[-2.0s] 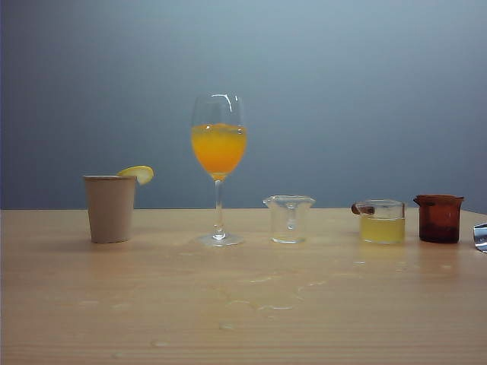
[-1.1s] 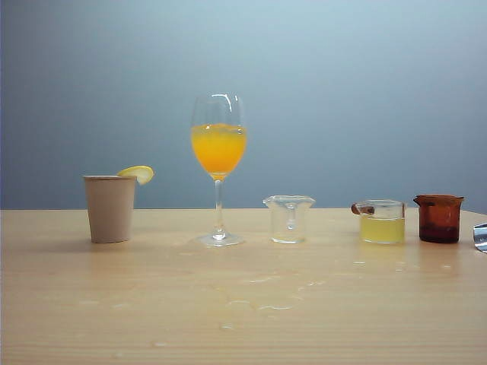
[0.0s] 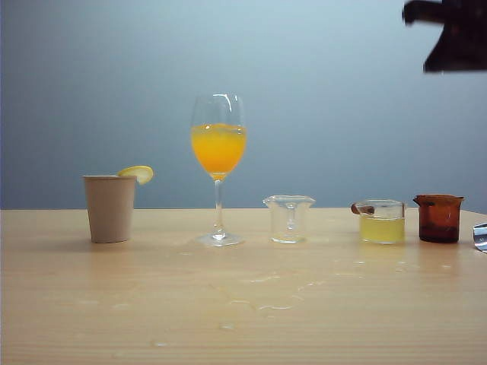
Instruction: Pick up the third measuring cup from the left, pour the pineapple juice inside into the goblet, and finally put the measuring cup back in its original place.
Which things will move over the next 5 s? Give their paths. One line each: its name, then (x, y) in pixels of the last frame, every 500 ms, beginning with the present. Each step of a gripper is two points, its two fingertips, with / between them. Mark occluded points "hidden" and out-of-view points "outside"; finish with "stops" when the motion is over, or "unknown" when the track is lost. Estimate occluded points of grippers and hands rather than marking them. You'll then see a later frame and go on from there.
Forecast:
clear measuring cup with wooden handle: (381, 221) (381, 221) (381, 221) (381, 221) (376, 221) (376, 221) (376, 221) (373, 221) (369, 221) stops
robot's right gripper: (428, 65)/(430, 65) (408, 137)/(410, 137) (357, 183)/(415, 187) (351, 204)/(410, 209) (346, 204)/(403, 209) (355, 211)/(411, 216) (345, 216)/(398, 221) (340, 222)/(392, 227) (344, 223)/(386, 227) stops

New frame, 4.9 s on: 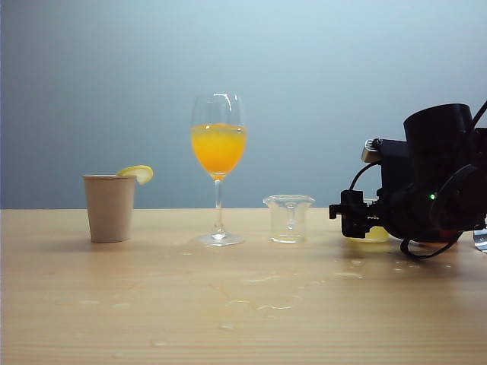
clear measuring cup with wooden handle: (368, 221) (366, 212) (365, 195) (364, 164) (368, 122) (350, 80) (308, 35) (286, 25) (276, 25) (258, 30) (251, 50)
robot's right gripper: (346, 223)/(383, 227) (346, 216)/(383, 219) (343, 198)/(379, 202) (343, 169)/(380, 174) (348, 124)/(385, 130) (328, 83)/(364, 90) (287, 34)/(322, 43) (264, 24)/(300, 33) (254, 22)/(290, 29) (239, 29)/(275, 35) (232, 53)/(267, 55)

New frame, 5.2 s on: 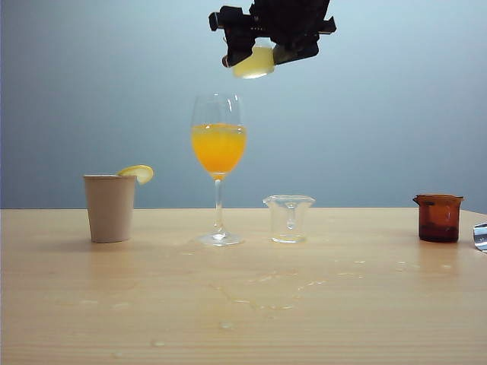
clear measuring cup with wooden handle: (250, 58) (249, 59) (247, 58) (245, 64) (244, 70) (243, 68) (240, 67) stops
robot's right gripper: (233, 60)/(267, 61) (236, 66)/(269, 61) (231, 65)/(262, 56) (233, 73)/(263, 60) (233, 81)/(261, 65) (234, 83)/(260, 66) (231, 83)/(255, 62) (232, 83)/(254, 60) stops

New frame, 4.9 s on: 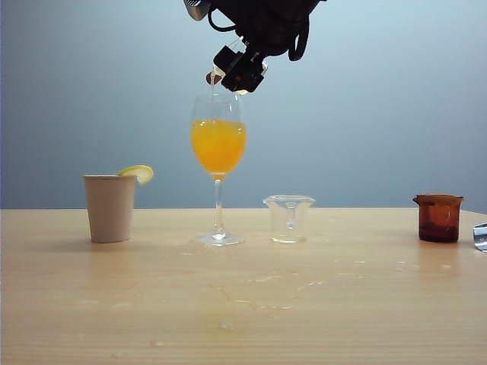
clear measuring cup with wooden handle: (238, 68) (238, 68) (237, 67) (237, 66) (237, 67) (237, 67) (237, 65) (235, 60) (233, 58) stops
robot's right gripper: (232, 83)/(252, 59) (231, 83)/(252, 59) (232, 83)/(252, 59) (232, 84)/(250, 58) (232, 84)/(249, 57) (233, 84)/(249, 56) (234, 84)/(248, 55) (234, 80)/(246, 49) (236, 81)/(244, 48) (233, 80)/(239, 46) (234, 80)/(237, 46)

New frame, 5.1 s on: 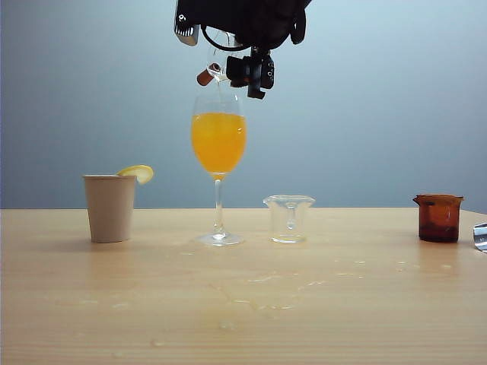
clear measuring cup with wooden handle: (230, 58) (229, 58) (229, 59) (229, 61) (229, 59) (230, 55) (228, 47) (293, 26) (320, 79) (338, 124) (344, 149)
robot's right gripper: (234, 80)/(237, 46) (235, 81)/(236, 45) (237, 81)/(234, 45) (238, 81)/(233, 45) (238, 79)/(233, 43) (230, 77)/(240, 44) (221, 59)/(248, 42) (280, 33)/(314, 24) (301, 87)/(336, 83) (321, 132)/(356, 129) (322, 158)/(357, 156)

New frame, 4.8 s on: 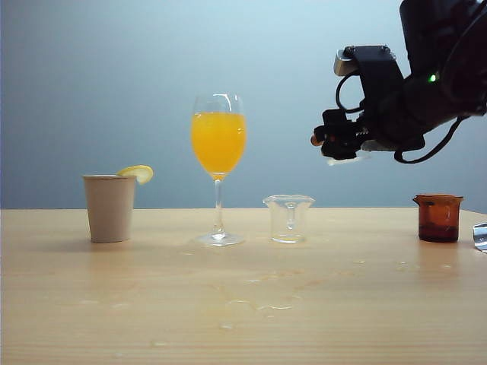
clear measuring cup with wooden handle: (345, 142) (342, 158) (342, 177) (346, 192) (352, 206) (351, 215) (347, 218) (343, 221) stops
robot's right gripper: (325, 150)/(360, 146) (323, 163)/(358, 162) (323, 184)/(357, 183) (324, 202)/(359, 200) (329, 222)/(364, 220) (330, 222)/(364, 220) (327, 225)/(360, 223) (320, 225)/(360, 223) (326, 225)/(369, 223) (373, 176)/(378, 176) (438, 48)/(439, 49)

